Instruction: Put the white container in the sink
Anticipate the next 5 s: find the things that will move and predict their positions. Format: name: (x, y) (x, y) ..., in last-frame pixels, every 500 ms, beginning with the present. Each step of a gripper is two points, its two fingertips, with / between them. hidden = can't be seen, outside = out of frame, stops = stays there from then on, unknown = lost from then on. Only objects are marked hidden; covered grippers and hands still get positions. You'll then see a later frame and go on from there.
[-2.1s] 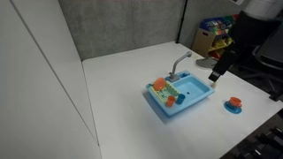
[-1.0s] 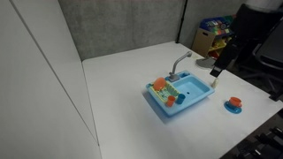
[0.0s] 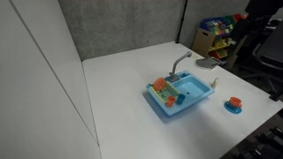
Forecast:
gripper: (245, 46)/(231, 50) (248, 45)/(233, 47) (239, 48)/(225, 49) (232, 52)/(218, 54) (231, 52)/(217, 53) (232, 54)/(217, 54) (235, 58)/(220, 57) (233, 63)/(218, 62) (228, 67)/(214, 65) (227, 71)/(214, 68) (227, 72)/(214, 69)

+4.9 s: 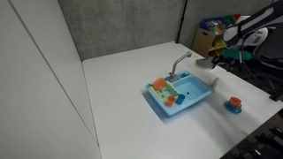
small white bottle: (215, 83) (215, 83) (215, 83) (215, 83) (215, 83) (215, 79) (215, 74) (216, 71) (217, 71) (216, 70) (212, 66)
gripper: (227, 71)/(214, 68) (229, 76)/(215, 73) (226, 78)/(213, 76) (224, 81)/(212, 78) (219, 82)/(214, 80) (218, 78)/(214, 77) (218, 72)/(214, 72) (219, 69)/(215, 69) (220, 69)/(216, 69) (220, 69)/(215, 69) (215, 63)/(211, 64)

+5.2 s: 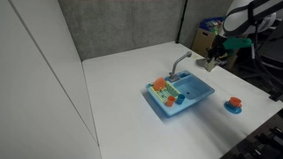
small white bottle: (210, 64) (205, 68) (200, 72) (198, 74) (196, 76) (194, 78) (195, 83) (194, 84) (193, 86) stops
gripper: (213, 62)/(209, 62) (207, 64)/(203, 65) (202, 68)/(199, 69) (200, 72)/(196, 73) (196, 74)/(193, 75) (196, 75)/(193, 76) (197, 80)/(194, 81) (195, 84)/(192, 85) (195, 83)/(192, 85) (198, 81)/(190, 85) (200, 77)/(191, 81)

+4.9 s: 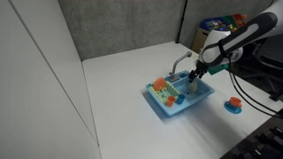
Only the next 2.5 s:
gripper: (199, 78)/(191, 82) (203, 73)/(194, 77) (210, 72)/(200, 76) (221, 69)/(210, 73) (237, 64)/(225, 68) (259, 54)/(246, 57)

